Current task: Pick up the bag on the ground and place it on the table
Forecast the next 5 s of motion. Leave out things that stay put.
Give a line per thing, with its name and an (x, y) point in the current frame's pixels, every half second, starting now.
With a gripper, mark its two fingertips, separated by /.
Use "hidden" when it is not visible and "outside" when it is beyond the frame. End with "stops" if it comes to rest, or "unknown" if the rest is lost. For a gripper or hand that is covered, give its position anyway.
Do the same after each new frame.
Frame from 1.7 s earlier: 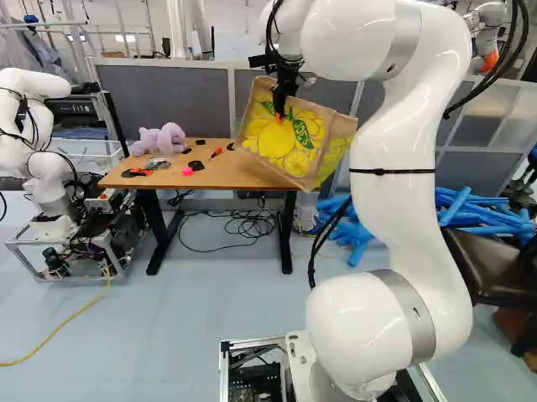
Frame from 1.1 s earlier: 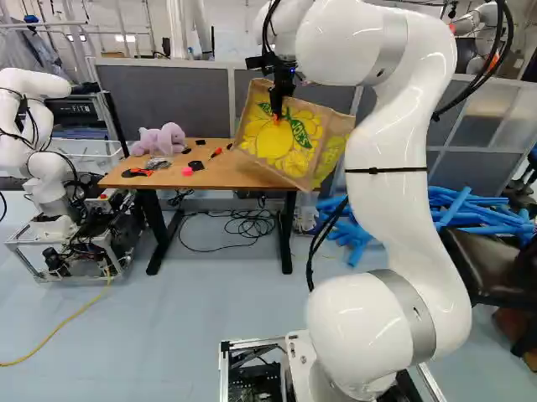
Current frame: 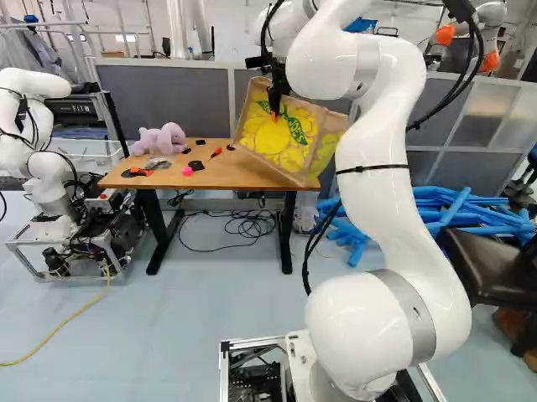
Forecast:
yellow lemon-print tote bag: (289, 132) (287, 131) (284, 129) (281, 128) (281, 128) (280, 130) (278, 136) (276, 142) stops
robot's right gripper: (275, 122)/(276, 121) (272, 120)/(272, 119) (270, 121)/(271, 121) (271, 122)/(271, 122) (270, 122)/(271, 121) (270, 123)/(270, 123) (268, 130)/(268, 129) (264, 137)/(264, 136) (263, 140)/(264, 138) (262, 142)/(266, 130) (262, 137)/(266, 123)

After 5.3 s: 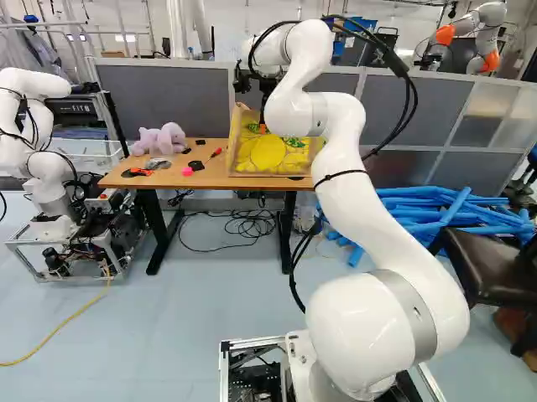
robot's right gripper: (262, 133)/(266, 118) (260, 125)/(265, 111) (256, 117)/(263, 103) (255, 111)/(261, 97) (258, 104)/(265, 92) (261, 98)/(268, 86) (261, 98)/(268, 86) (261, 100)/(269, 87) (260, 104)/(271, 90) (260, 110)/(274, 95) (261, 119)/(279, 103)

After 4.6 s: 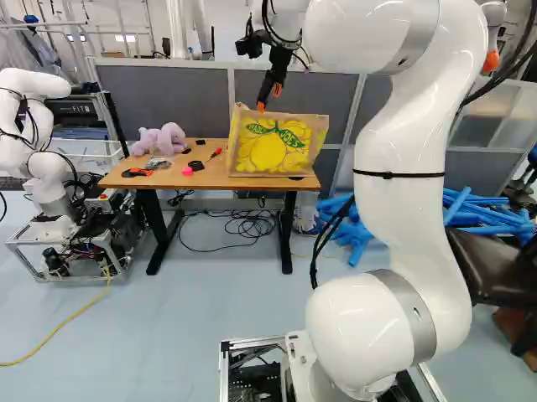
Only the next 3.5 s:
robot's right gripper: (260, 112)/(275, 96) (261, 121)/(280, 104) (263, 132)/(286, 116) (266, 144)/(294, 131) (270, 156)/(301, 146) (273, 166)/(306, 159) (275, 173)/(311, 170) (277, 179)/(313, 177)

